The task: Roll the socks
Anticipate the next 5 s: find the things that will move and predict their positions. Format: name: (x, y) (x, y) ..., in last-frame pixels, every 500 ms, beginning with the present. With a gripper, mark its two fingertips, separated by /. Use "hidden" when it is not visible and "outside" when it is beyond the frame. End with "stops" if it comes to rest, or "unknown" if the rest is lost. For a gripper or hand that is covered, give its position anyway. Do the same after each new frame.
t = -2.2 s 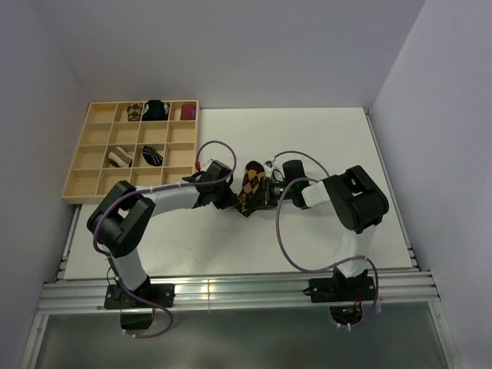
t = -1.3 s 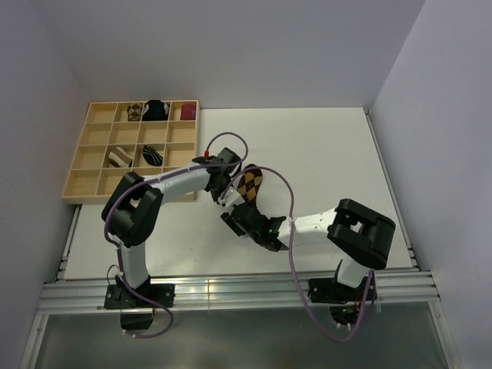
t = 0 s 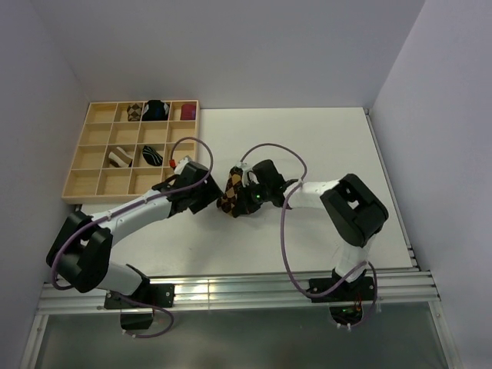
robot's left gripper: (206, 204)/(222, 193) (209, 211)/(222, 199) (212, 211)/(220, 203) (223, 202)/(223, 202) (227, 199)/(227, 199) (226, 199)/(227, 199) (216, 200)/(227, 196) (205, 199)/(218, 190) (212, 202)/(224, 193) (217, 204)/(222, 200) (225, 198)/(225, 197)
robot's right gripper: (234, 212)/(234, 212) (231, 214)/(231, 214) (231, 214)/(231, 214) (234, 211)/(241, 207) (226, 221)/(237, 207) (231, 217)/(236, 209) (233, 210)/(233, 210) (233, 208)/(233, 208) (232, 212)/(232, 212) (231, 212)/(231, 212) (233, 209)/(242, 203)

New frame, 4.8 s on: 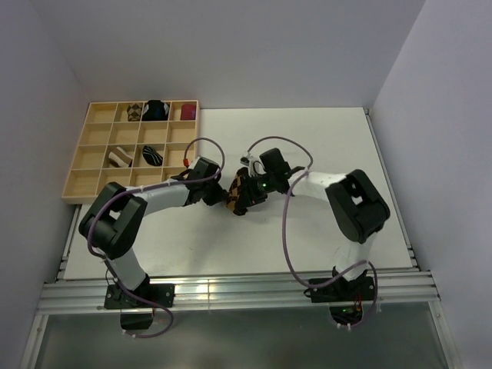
brown argyle sock: (238, 193) (238, 193) (236, 194) (235, 196) (233, 192) (228, 191) (223, 192) (220, 193) (219, 195) (224, 200) (227, 201)
robot's left gripper: (225, 198)/(225, 198) (221, 199)/(221, 199) (220, 200)/(220, 200) (220, 200)/(220, 200) (211, 201)/(224, 195) (207, 207)/(220, 198) (205, 201)/(216, 189) (204, 190)/(214, 181) (216, 187)/(224, 182) (228, 188)/(236, 185) (231, 189)/(238, 187)
robot's right gripper: (236, 208)/(239, 207) (223, 219)/(234, 205) (223, 224)/(231, 209) (227, 214)/(227, 214) (235, 208)/(235, 208) (232, 208)/(232, 208) (229, 209)/(229, 209) (229, 209)/(229, 209) (229, 210)/(229, 210) (230, 210)/(230, 210) (234, 209)/(234, 209)

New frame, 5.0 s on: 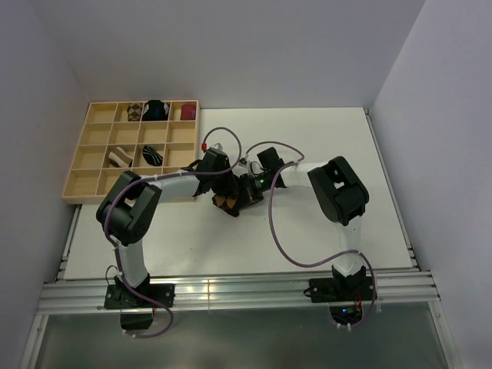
brown argyle sock: (227, 201) (224, 199) (221, 198) (219, 201) (217, 203) (217, 205) (218, 208) (220, 210) (223, 212) (226, 213) (234, 211)
robot's left gripper: (231, 189)/(238, 187) (231, 187)/(242, 184) (221, 175)/(233, 169) (199, 198)/(209, 189) (206, 196)/(216, 189) (209, 198)/(222, 196) (210, 205)/(222, 205) (211, 211)/(222, 211) (219, 211)/(220, 211) (223, 214)/(223, 214) (236, 210)/(236, 209)
robot's right gripper: (235, 209)/(235, 209) (236, 208)/(236, 208) (237, 207)/(237, 207) (234, 208)/(234, 208) (231, 210)/(231, 210) (229, 211)/(229, 211) (230, 211)/(230, 211) (231, 211)/(231, 211) (235, 203)/(239, 202) (247, 196)/(256, 197) (249, 196)/(259, 201)

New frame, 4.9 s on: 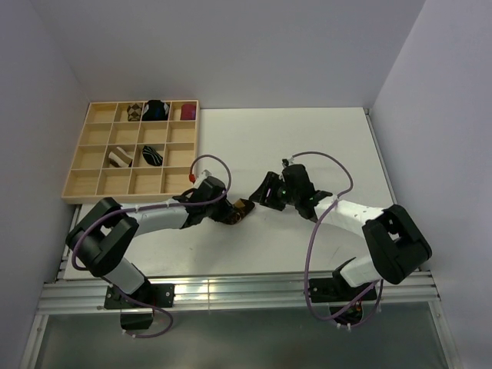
brown argyle sock: (234, 211) (238, 211) (242, 214) (242, 216) (241, 217) (242, 215) (243, 212) (245, 208) (247, 203) stops
robot's left gripper: (236, 210)/(236, 210) (239, 209)/(239, 209) (241, 215)/(241, 214) (241, 216)/(241, 216) (242, 217)/(242, 217) (239, 214)/(239, 214) (239, 209)/(240, 208) (240, 209)/(240, 209) (244, 207)/(245, 207) (246, 206)/(246, 206) (248, 205)/(248, 205)
robot's right gripper: (250, 198)/(260, 202) (252, 196)/(261, 198) (238, 182)/(245, 179) (229, 202)/(234, 197) (224, 205)/(228, 201) (233, 198)/(233, 198) (239, 191)/(239, 191) (239, 188)/(240, 187) (259, 162)/(270, 164) (265, 203)/(275, 210) (255, 204)/(263, 211)

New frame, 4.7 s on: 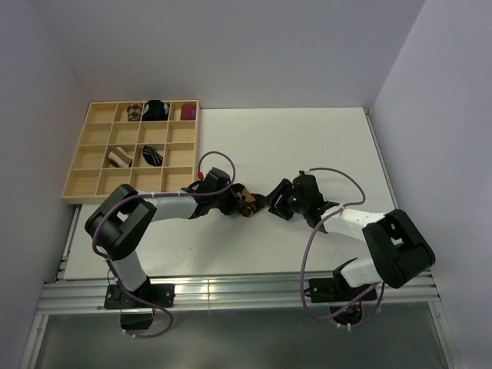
robot's left gripper: (247, 206)/(247, 206) (249, 205)/(250, 205) (250, 204)/(250, 204) (232, 205)/(244, 199) (239, 198)/(253, 200) (240, 202)/(254, 207) (251, 204)/(251, 204) (246, 197)/(247, 197) (247, 196)/(247, 196) (247, 197)/(248, 197) (244, 199)/(248, 197)
robot's right gripper: (260, 201)/(269, 209) (252, 202)/(261, 210) (258, 203)/(258, 203) (255, 201)/(255, 201) (253, 200)/(253, 200) (252, 201)/(252, 201) (254, 199)/(256, 200) (255, 183)/(264, 191) (250, 187)/(260, 196) (246, 189)/(254, 197) (249, 193)/(250, 193)

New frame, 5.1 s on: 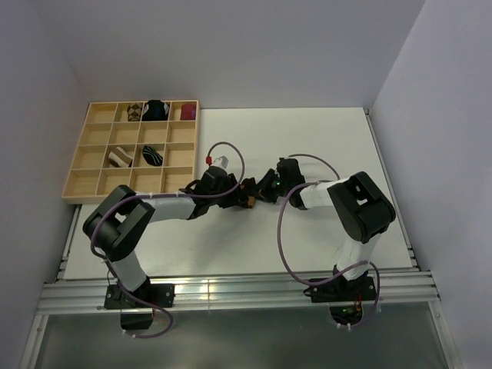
robot's left gripper: (241, 200)/(248, 198) (243, 197)/(254, 200) (245, 195)/(256, 198) (250, 198)/(260, 201) (255, 199)/(255, 199) (248, 194)/(248, 194) (244, 195)/(244, 195) (240, 196)/(240, 196) (240, 199)/(240, 199) (237, 202)/(240, 200) (228, 199)/(244, 195)
robot's right gripper: (249, 193)/(250, 194) (252, 192)/(254, 194) (252, 193)/(254, 195) (253, 193)/(255, 195) (252, 191)/(258, 195) (248, 175)/(260, 185) (246, 180)/(257, 190) (241, 185)/(252, 194) (238, 186)/(247, 193) (242, 191)/(243, 192) (241, 190)/(245, 192)

